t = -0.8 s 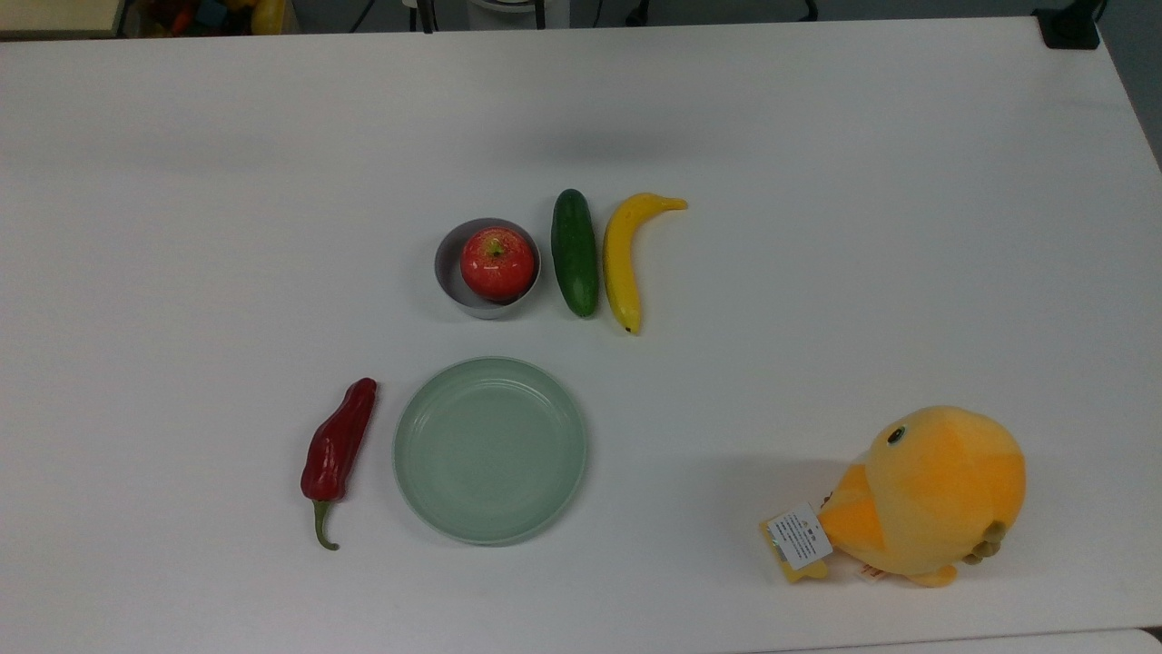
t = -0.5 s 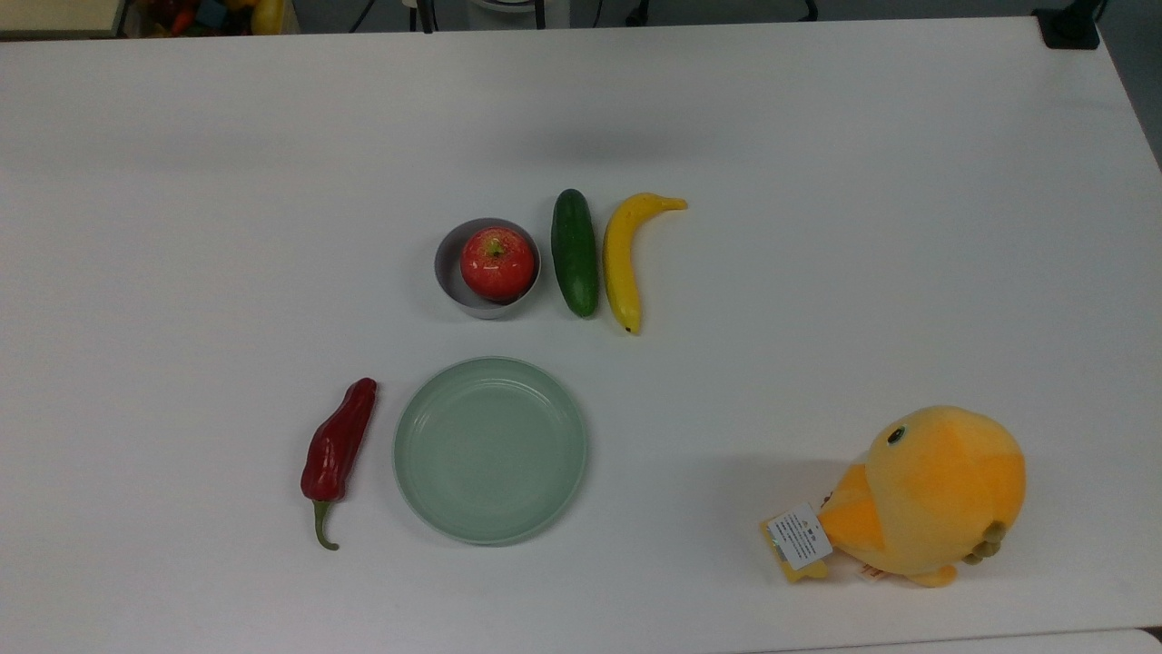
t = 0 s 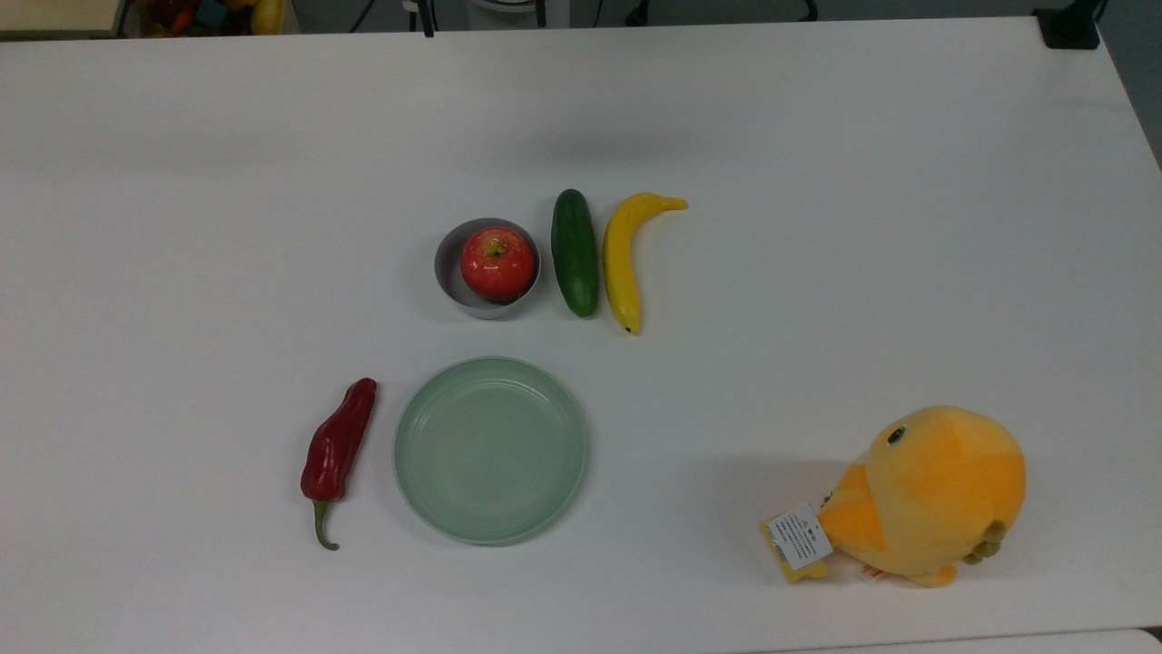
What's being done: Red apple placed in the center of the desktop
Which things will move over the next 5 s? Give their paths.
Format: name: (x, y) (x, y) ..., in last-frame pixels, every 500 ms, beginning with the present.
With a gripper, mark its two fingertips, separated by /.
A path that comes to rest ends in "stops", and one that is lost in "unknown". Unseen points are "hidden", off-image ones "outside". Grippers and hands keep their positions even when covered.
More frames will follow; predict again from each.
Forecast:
red apple: (497, 263) (497, 263) (497, 263) (497, 263) (497, 263) (497, 263) (506, 263) (506, 260) (484, 235) (380, 189) (288, 178)
black robot gripper: (429, 36)/(543, 25) (441, 81)/(543, 55) (433, 160)/(530, 136) (432, 217)/(525, 197) (439, 257)/(530, 242) (459, 268)/(543, 252) (470, 275)/(545, 257) (468, 271)/(542, 253) (443, 246)/(523, 231) (336, 202)/(423, 188) (244, 191)/(330, 175)

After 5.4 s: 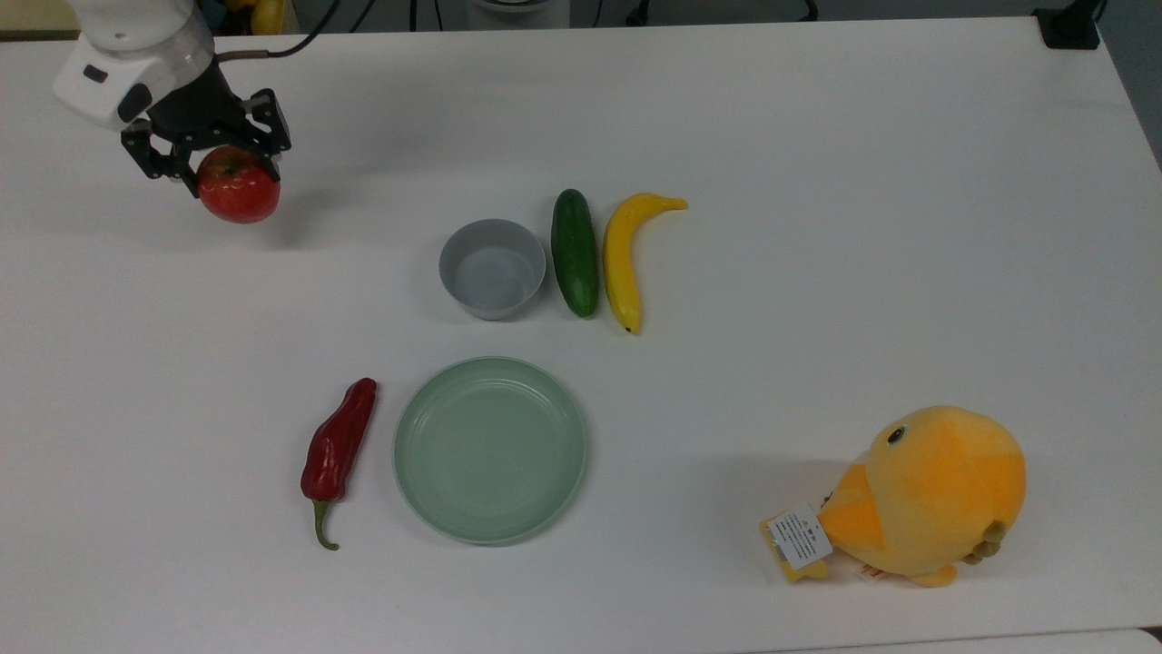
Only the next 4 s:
red apple: (238, 184) (250, 227) stops
black robot gripper: (196, 196)/(278, 180) (208, 237)/(288, 225) (210, 241)/(292, 227) (191, 219)/(283, 205) (142, 88)/(239, 92) (187, 25)/(290, 36) outside (421, 29)/(536, 24) (417, 32)/(530, 26)

